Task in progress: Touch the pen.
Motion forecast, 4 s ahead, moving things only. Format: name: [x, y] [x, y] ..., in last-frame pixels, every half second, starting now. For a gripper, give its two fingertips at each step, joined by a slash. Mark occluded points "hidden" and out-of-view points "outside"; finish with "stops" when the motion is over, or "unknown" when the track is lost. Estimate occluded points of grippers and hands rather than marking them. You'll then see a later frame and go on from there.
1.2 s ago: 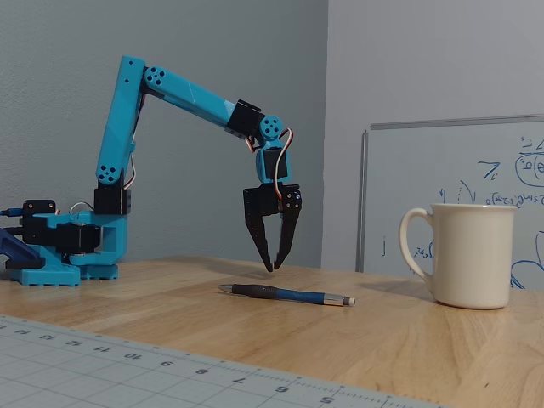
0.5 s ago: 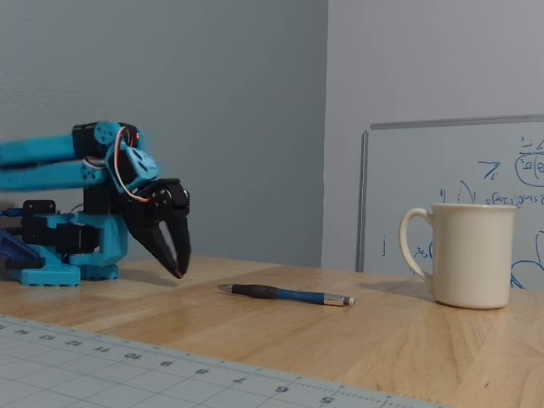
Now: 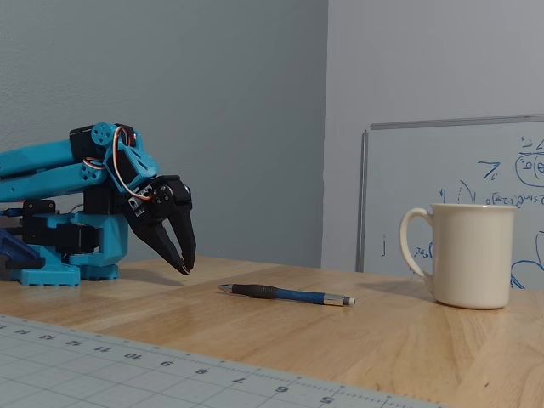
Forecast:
black robot gripper: [186, 275]/[190, 270] [195, 252]/[199, 248] [238, 196]/[242, 190] [273, 245]/[278, 241] [263, 289]/[268, 286] [274, 285]/[279, 283] [280, 285]/[286, 282] stops

